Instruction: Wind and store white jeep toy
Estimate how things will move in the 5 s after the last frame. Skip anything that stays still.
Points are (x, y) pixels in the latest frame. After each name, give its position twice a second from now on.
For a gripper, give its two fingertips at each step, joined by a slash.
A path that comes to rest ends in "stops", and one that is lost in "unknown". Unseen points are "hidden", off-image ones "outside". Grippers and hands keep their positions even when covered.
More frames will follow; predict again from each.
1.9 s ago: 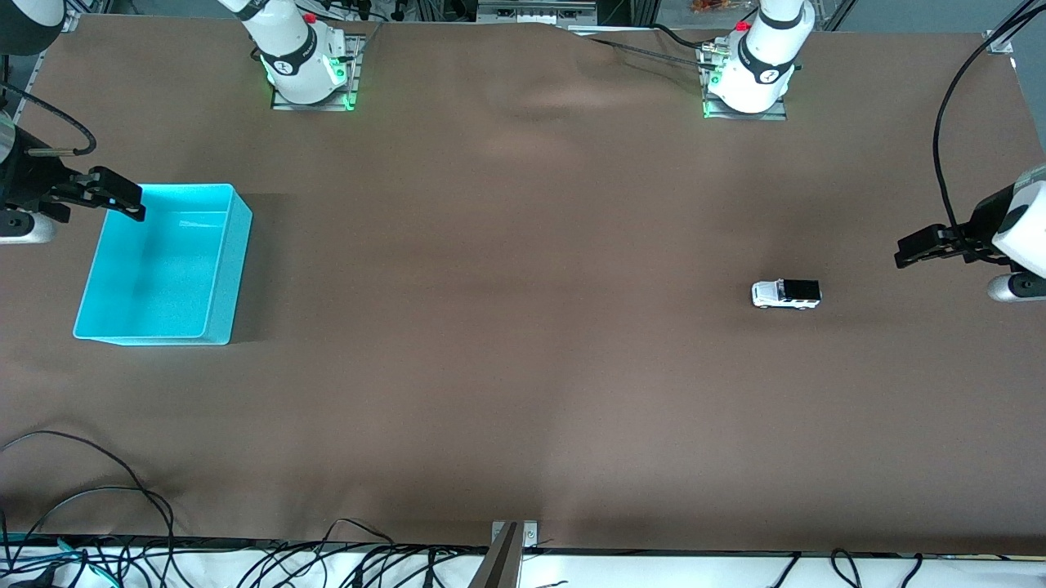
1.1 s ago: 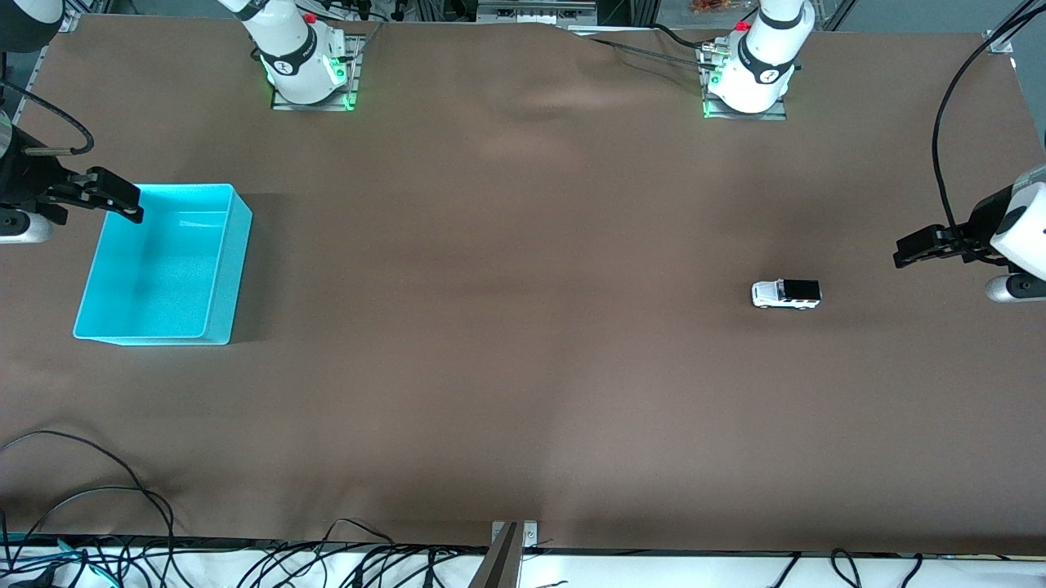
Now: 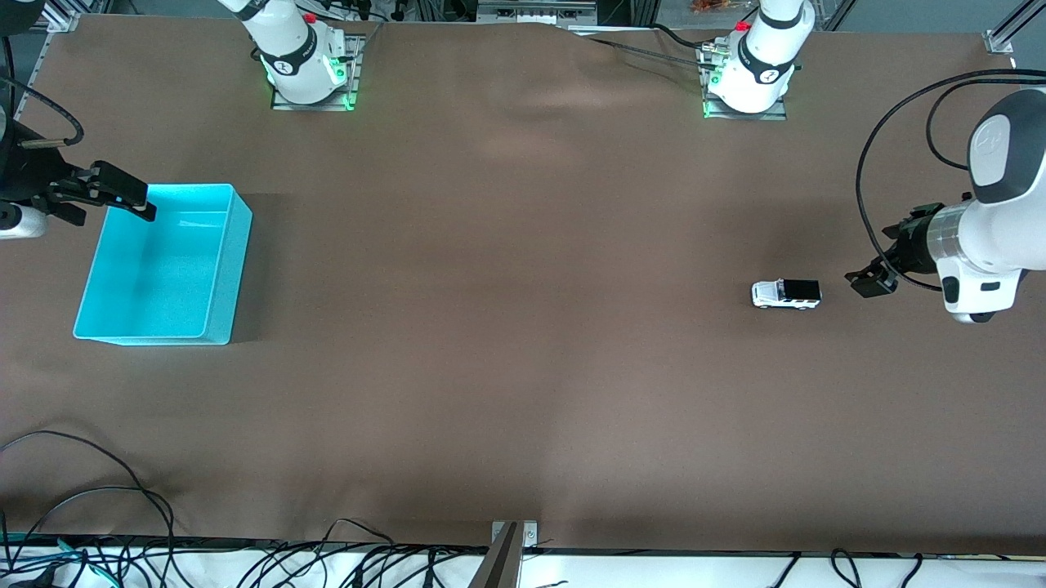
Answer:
white toy jeep: (786, 294) (786, 294) (786, 294) (786, 294) (786, 293) (785, 295) (752, 294) (729, 290) (734, 290) (767, 293) (794, 294)
robot's left gripper: (850, 277)/(884, 235) (833, 300)/(841, 252) (812, 307)/(807, 262) (797, 309)/(790, 268) (788, 310)/(784, 274) (786, 306)/(784, 284) (753, 308)/(750, 286) (725, 301)/(724, 279) (729, 301)/(727, 279) (770, 304)/(767, 283) (794, 305)/(791, 284)

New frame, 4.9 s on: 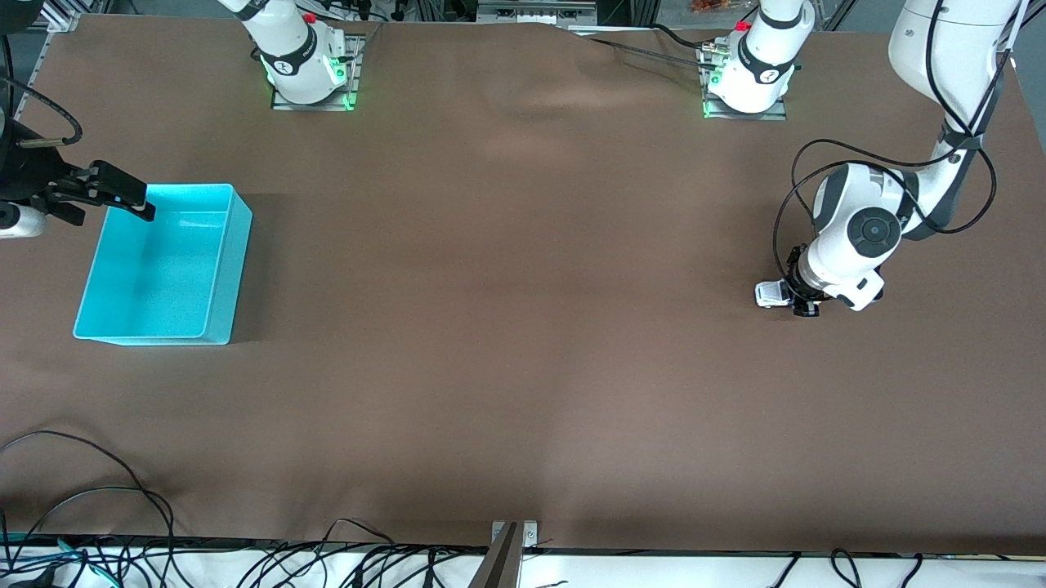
white toy jeep: (789, 294) (815, 295) (834, 295) (816, 294) (774, 293) (703, 291) (616, 289) (506, 286) (393, 284) (295, 283) (281, 283)
robot's left gripper: (790, 305)/(787, 283) (819, 306)/(816, 284) (838, 307)/(835, 285) (874, 326)/(869, 284) (920, 326)/(931, 279) (952, 328)/(980, 282) (956, 312)/(1009, 283) (948, 292)/(1012, 284) (946, 261)/(1011, 257) (927, 236)/(993, 232) (925, 221)/(991, 216)

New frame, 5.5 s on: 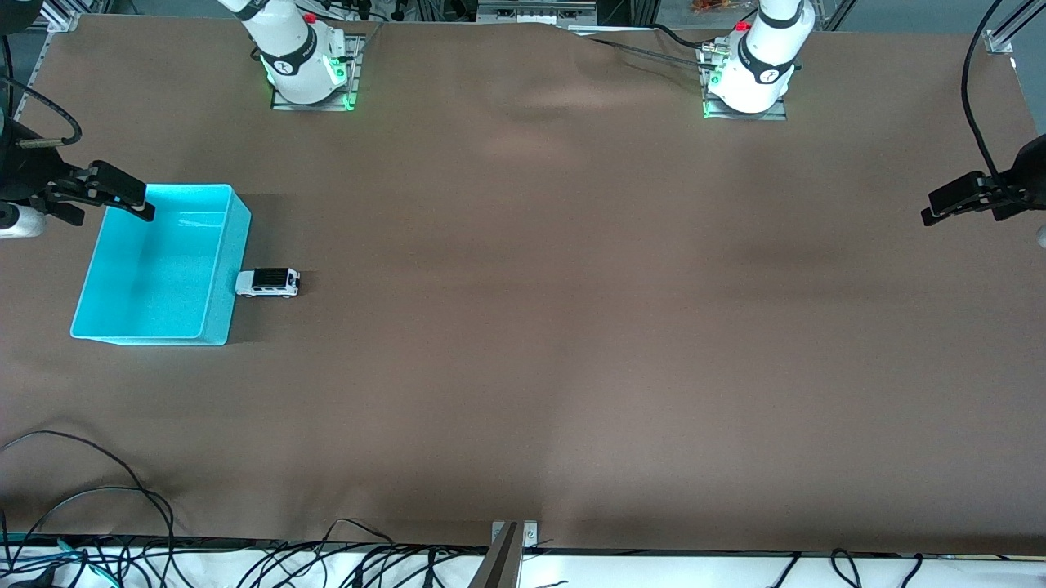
robot's left gripper: (926, 218)/(992, 214) (899, 216)/(963, 214) (892, 237)/(955, 235) (884, 236)/(947, 236) (881, 238)/(944, 238) stops
robot's right gripper: (84, 219)/(148, 214) (84, 218)/(148, 214) (81, 210)/(145, 207) (84, 211)/(148, 209) (113, 226)/(172, 223) (157, 236)/(211, 233) (186, 246)/(236, 243) (207, 251)/(254, 249) (224, 249)/(267, 252) (236, 243)/(273, 259) (250, 246)/(275, 274)

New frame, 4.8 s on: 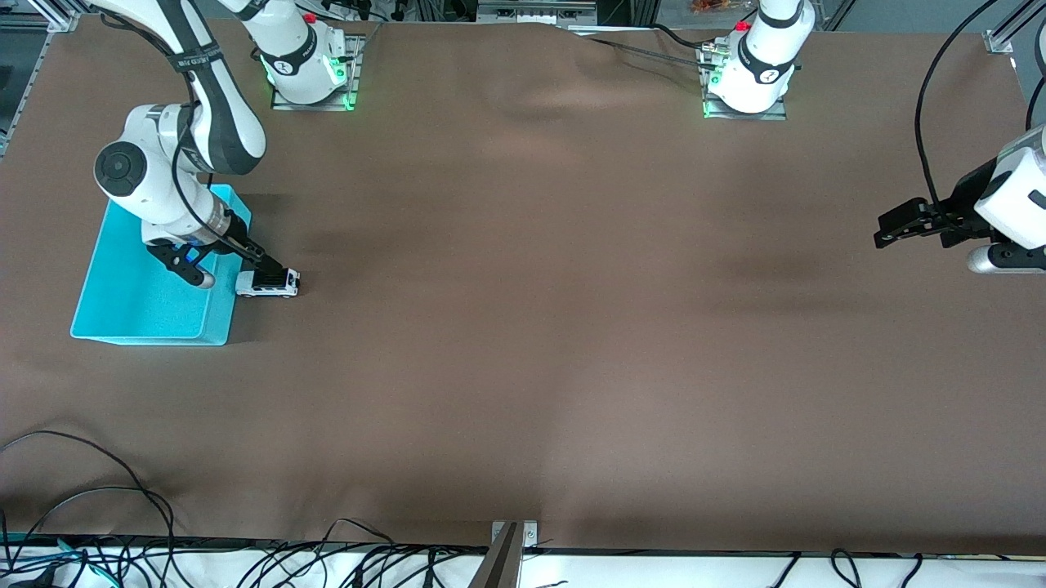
white toy jeep: (268, 283) (268, 283) (268, 283) (268, 283) (268, 283) (266, 286) (262, 288) (256, 290) (245, 289) (212, 281) (180, 272)
robot's right gripper: (244, 245)/(275, 269) (256, 247)/(276, 280) (263, 257)/(275, 291) (266, 260)/(278, 294) (269, 262)/(281, 295) (273, 273)/(280, 292) (275, 274)/(282, 293) (274, 270)/(281, 290) (258, 273)/(269, 293) (219, 261)/(236, 278) (174, 250)/(196, 263)

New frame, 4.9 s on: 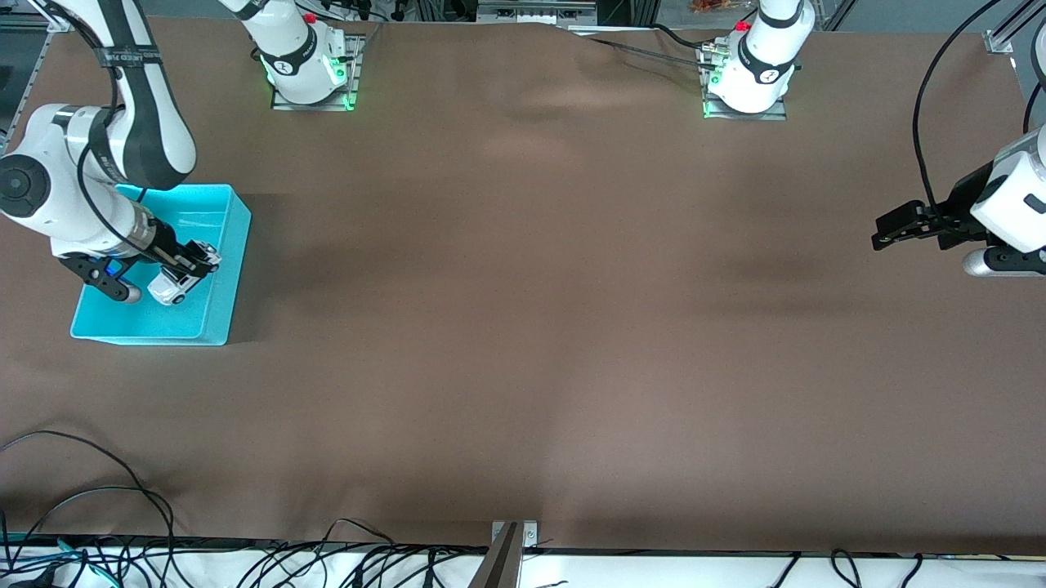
white toy jeep: (185, 274) (161, 259) (159, 251) (172, 248) stops
robot's right gripper: (184, 253)/(205, 267) (139, 235)/(162, 245) (163, 231)/(185, 241) (168, 230)/(190, 239) (163, 230)/(192, 241) (157, 231)/(198, 246) (151, 245)/(194, 261) (130, 247)/(171, 265) (106, 229)/(146, 247) (98, 209)/(141, 223) (85, 188)/(129, 199)

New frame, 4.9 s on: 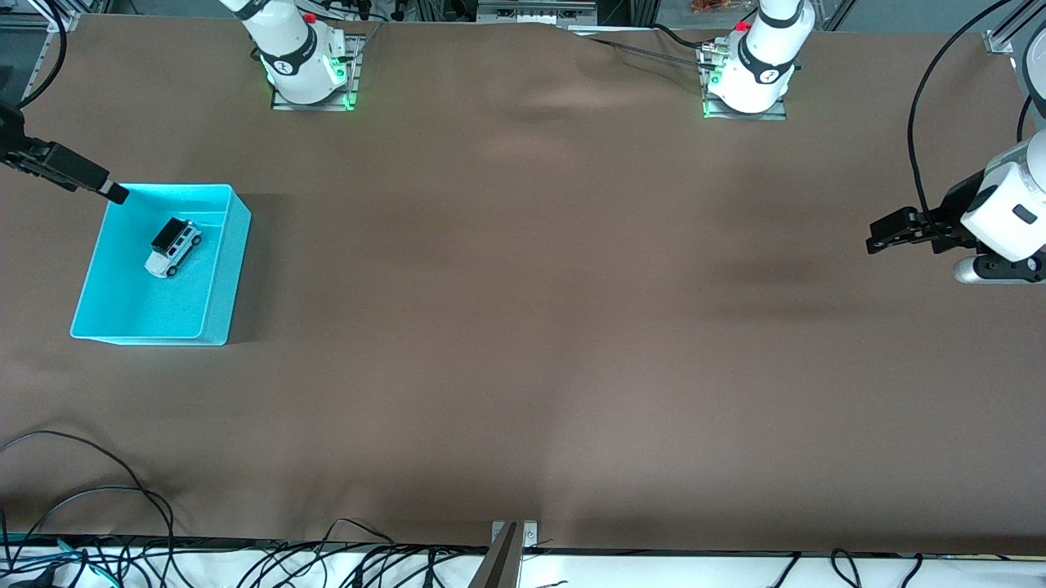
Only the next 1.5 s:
robot's right gripper: (81, 187)/(124, 198) (116, 200)/(173, 207) (115, 198)/(176, 205) (123, 201)/(185, 206)

